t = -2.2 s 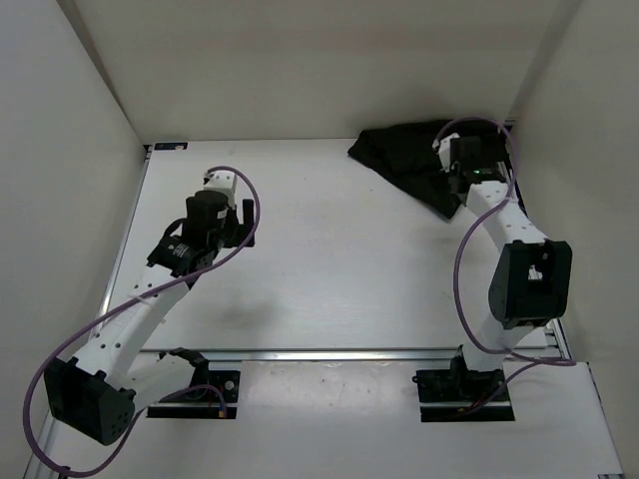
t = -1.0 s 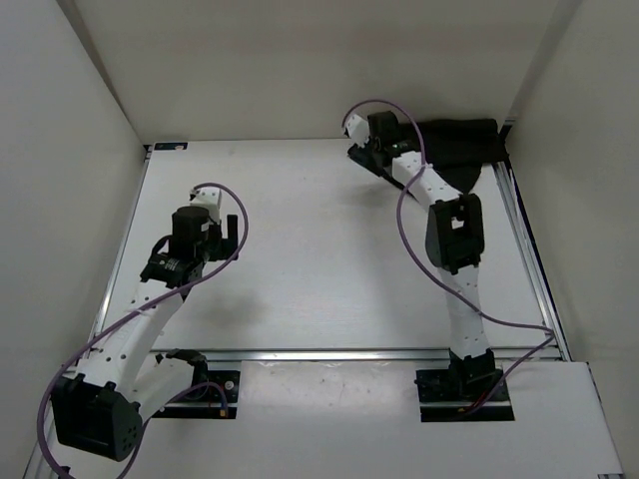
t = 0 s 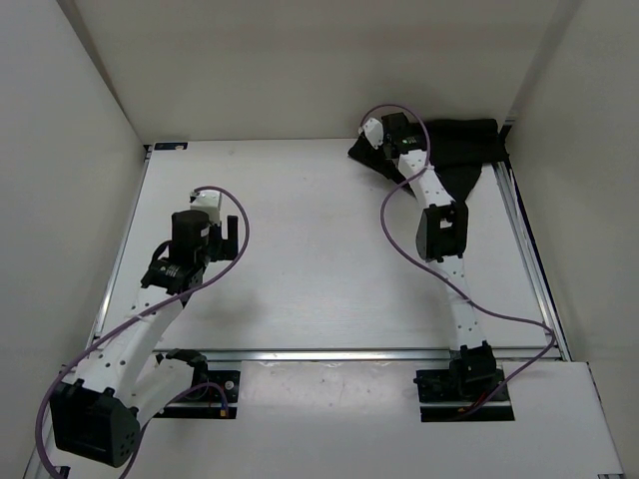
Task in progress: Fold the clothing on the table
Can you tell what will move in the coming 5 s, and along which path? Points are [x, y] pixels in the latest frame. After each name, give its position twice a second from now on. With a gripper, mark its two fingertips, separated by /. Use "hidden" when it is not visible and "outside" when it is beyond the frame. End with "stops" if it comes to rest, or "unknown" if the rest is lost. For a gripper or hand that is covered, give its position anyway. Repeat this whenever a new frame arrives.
black pleated skirt: [431, 158] [431, 158] [431, 158] [431, 158] [431, 158] [431, 159] [373, 151] [286, 165] [355, 274] stops
robot's left gripper: [196, 237]/[232, 239] [196, 238]/[232, 240] [196, 237]/[232, 239] [196, 237]/[232, 240] [196, 238]/[232, 240] [196, 241]/[231, 243] [212, 227]/[238, 226] [187, 227]/[217, 222] [214, 239]/[245, 236] [327, 318]/[341, 320] [370, 332]/[391, 337]
robot's right gripper: [389, 171]/[406, 153] [382, 172]/[401, 155] [383, 172]/[403, 157] [387, 166]/[407, 154] [386, 160]/[398, 152] [405, 157]/[405, 157] [347, 90]/[347, 90] [416, 161]/[417, 160] [435, 292]/[453, 269] [437, 273]/[458, 255] [432, 288]/[453, 271]

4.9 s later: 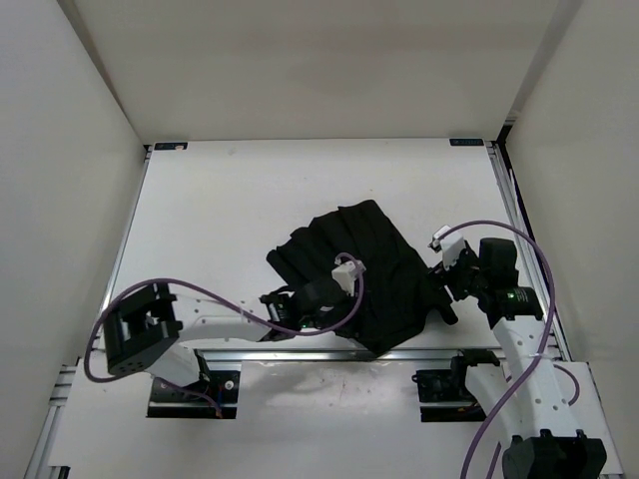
black pleated skirt: [357, 274] [357, 274] [357, 274] [357, 274] [356, 274] [356, 274] [356, 274] [341, 274] stops
robot's left gripper: [367, 327]/[387, 332] [369, 328]/[389, 333] [363, 332]/[381, 338] [343, 310]/[343, 310] [312, 312]/[328, 315] [380, 322]/[401, 337] [370, 313]/[383, 326] [322, 316]/[327, 321] [302, 309]/[317, 321] [293, 284]/[322, 289] [288, 325]/[315, 322]
robot's right gripper: [431, 286]/[451, 268] [434, 291]/[455, 273] [436, 294]/[457, 276] [437, 305]/[456, 288] [433, 307]/[451, 288] [434, 309]/[450, 288] [444, 318]/[462, 300] [438, 312]/[454, 294] [420, 307]/[435, 287] [424, 267]/[441, 265] [413, 291]/[429, 297]

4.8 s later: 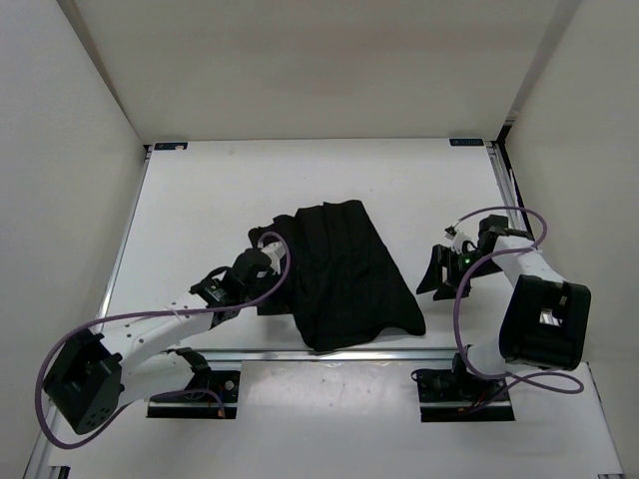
black pleated skirt: [336, 275] [335, 275] [334, 274] [340, 255] [354, 183] [345, 225] [336, 261] stops
robot's left gripper: [288, 308]/[315, 307] [292, 328]/[317, 324] [301, 325]/[318, 321] [299, 297]/[300, 297] [311, 181]/[312, 181] [301, 288]/[302, 288] [283, 290]/[297, 288] [257, 286]/[282, 281] [272, 312]/[297, 309] [270, 305]/[296, 299] [276, 298]/[301, 293]
robot's right gripper: [416, 290]/[432, 296] [407, 301]/[420, 307] [405, 311]/[406, 312] [412, 280]/[412, 280] [420, 164]/[420, 164] [409, 284]/[410, 284] [417, 301]/[425, 301] [407, 309]/[416, 311] [400, 304]/[420, 303] [395, 301]/[414, 306] [385, 315]/[392, 316]

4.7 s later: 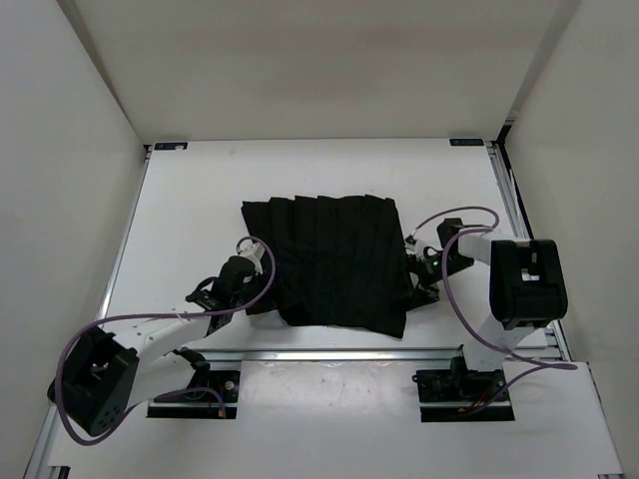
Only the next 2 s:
robot's left gripper: [273, 302]/[298, 296] [285, 295]/[290, 294] [290, 290]/[300, 288] [278, 295]/[303, 290] [297, 299]/[297, 299]
robot's right gripper: [387, 301]/[405, 307] [394, 308]/[395, 308] [404, 291]/[409, 292] [401, 292]/[413, 297] [406, 299]/[406, 299]

